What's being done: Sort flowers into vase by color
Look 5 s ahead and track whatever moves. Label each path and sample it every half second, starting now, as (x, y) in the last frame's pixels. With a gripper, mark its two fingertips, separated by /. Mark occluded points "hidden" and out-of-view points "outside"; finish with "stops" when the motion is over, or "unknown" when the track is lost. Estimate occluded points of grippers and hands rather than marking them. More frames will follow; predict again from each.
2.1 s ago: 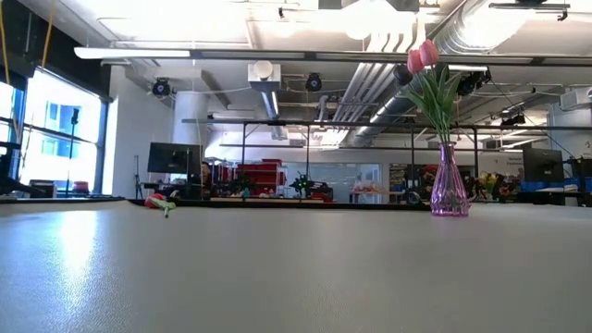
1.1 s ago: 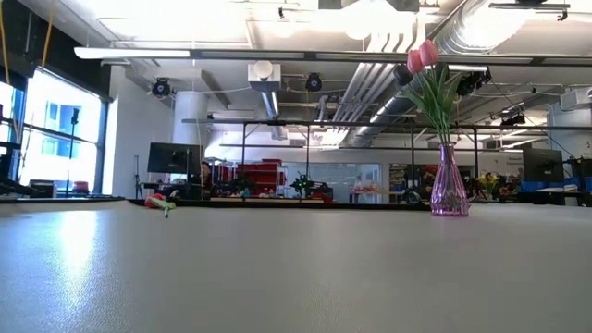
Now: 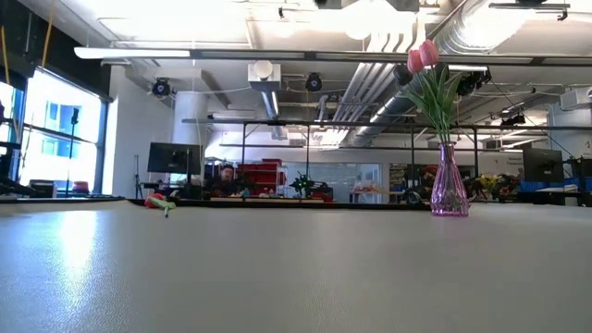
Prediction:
robot's left gripper: outside outside (331, 55)/(330, 49) (336, 41)/(335, 34) (335, 39)/(333, 32) (335, 39)/(333, 32) (329, 54)/(328, 48) (326, 57)/(325, 50) (323, 63)/(323, 57) (306, 80)/(306, 72) (295, 107)/(299, 102)

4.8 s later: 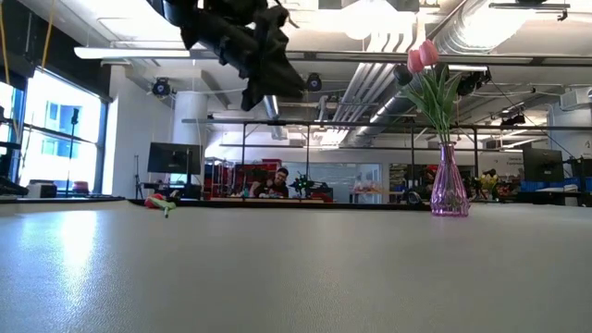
red artificial flower with green stem: (160, 203) (160, 203) (160, 203) (160, 203) (160, 203) (166, 204) (194, 171) (241, 85) (272, 15) (255, 9) (255, 8)
robot's left gripper: (301, 96)/(304, 89) (272, 128)/(280, 123) (219, 148)/(237, 145) (178, 189)/(198, 187) (155, 204)/(176, 203) (163, 210)/(168, 210) (212, 183)/(212, 183) (299, 42)/(299, 42) outside outside outside

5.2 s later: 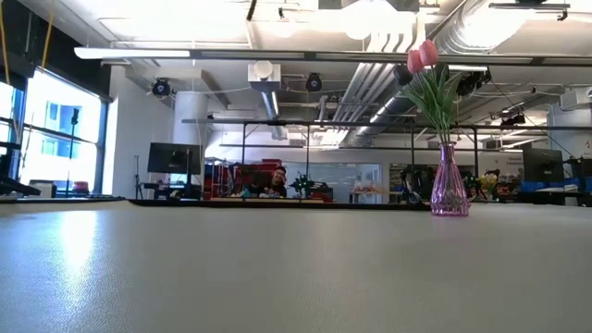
red artificial flower with green stem: (253, 7) (256, 13) (250, 10) (238, 12) (246, 16) (235, 14) (228, 14) (221, 11) hidden (253, 2) (255, 3)

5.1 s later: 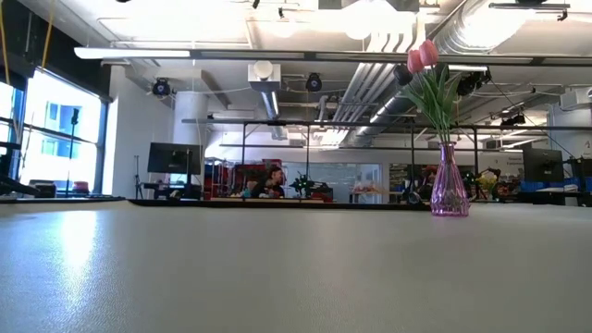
robot's left gripper: outside outside outside outside outside outside outside outside (257, 80)/(263, 71) (79, 160)/(91, 158) (5, 192)/(21, 190)

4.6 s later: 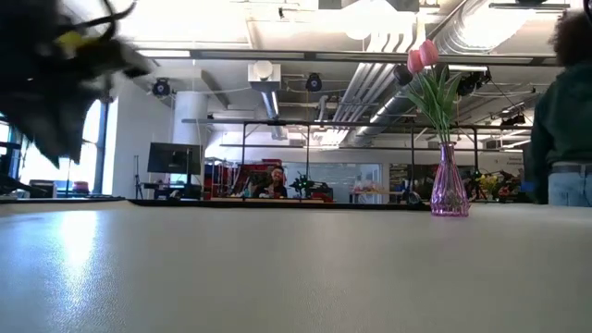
red artificial flower with green stem: hidden hidden hidden hidden hidden hidden hidden hidden hidden (201, 30) (241, 7)
robot's left gripper: (64, 166)/(77, 164) outside outside outside outside outside outside outside (82, 96)/(82, 96) (193, 34)/(193, 34) outside

